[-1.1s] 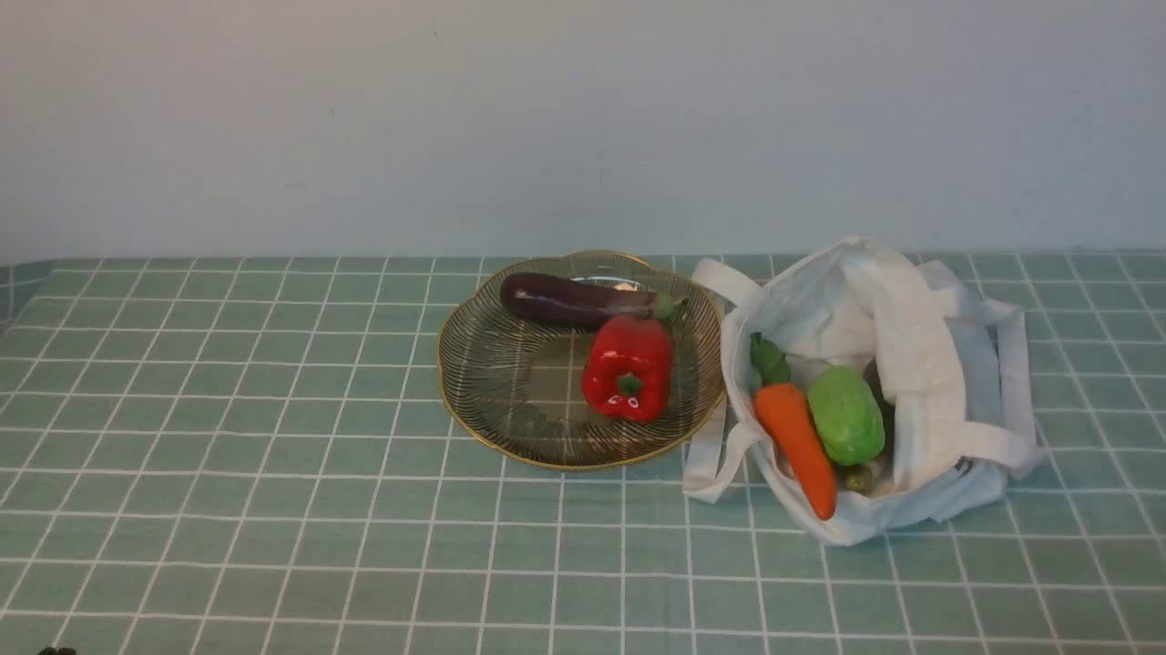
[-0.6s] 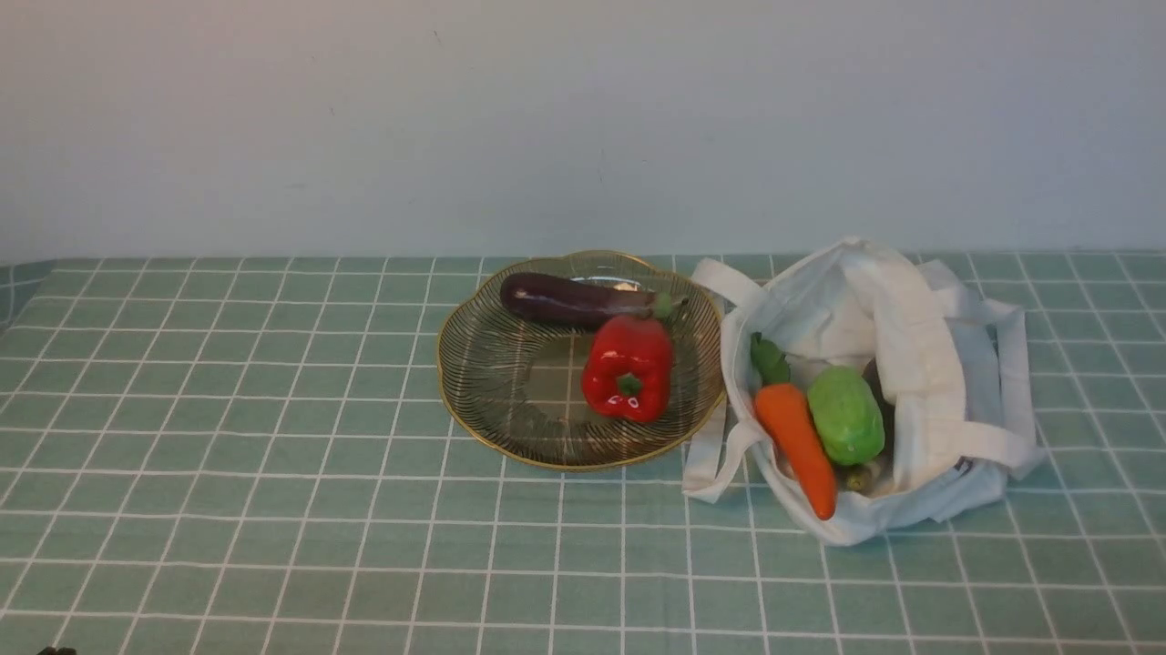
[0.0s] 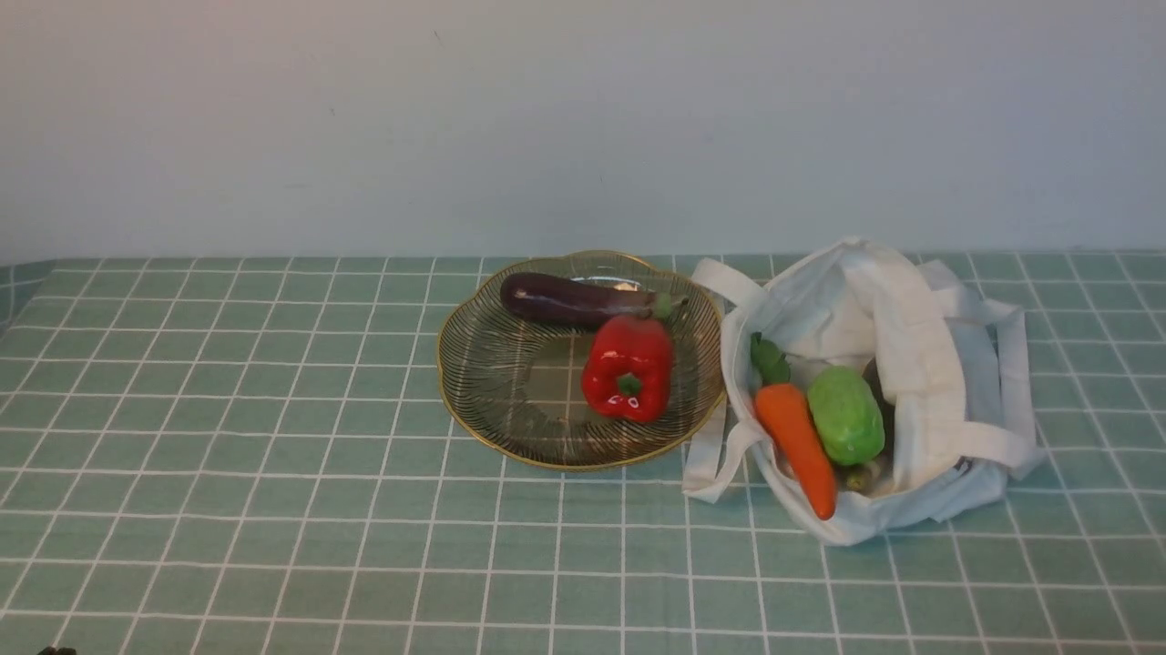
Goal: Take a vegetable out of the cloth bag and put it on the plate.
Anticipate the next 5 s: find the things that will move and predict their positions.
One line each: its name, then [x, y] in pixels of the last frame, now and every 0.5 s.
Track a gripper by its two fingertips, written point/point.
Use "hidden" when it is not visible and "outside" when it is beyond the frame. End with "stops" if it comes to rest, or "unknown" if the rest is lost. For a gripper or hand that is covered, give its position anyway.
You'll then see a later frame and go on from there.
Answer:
green gourd: [845, 415] [845, 415] [845, 415] [845, 415] [845, 415] [846, 418] [854, 406] [824, 374] [706, 339] [598, 315] [563, 358]
robot's right gripper: outside outside outside outside [969, 445]/[982, 448] [831, 394]/[898, 405] [820, 422]/[879, 432] [849, 363]/[905, 372] [647, 320]/[700, 325] [571, 320]/[634, 325] [572, 271]/[645, 260]

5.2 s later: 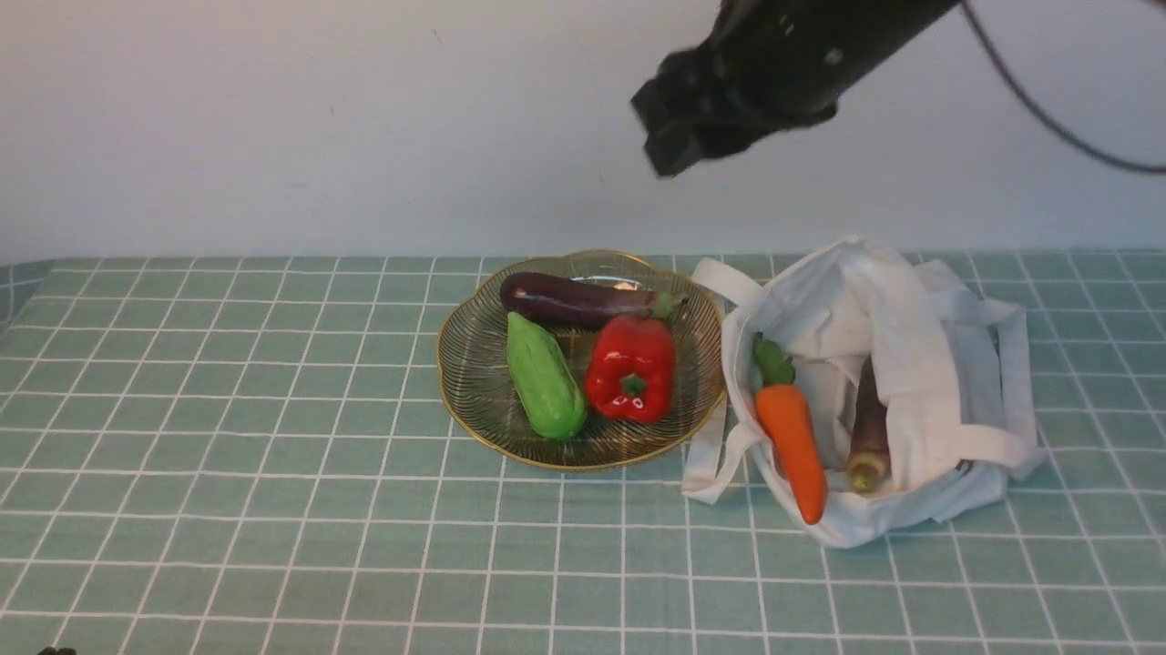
robot's right gripper: [663, 151]/[711, 135] outside outside outside outside outside outside outside stops

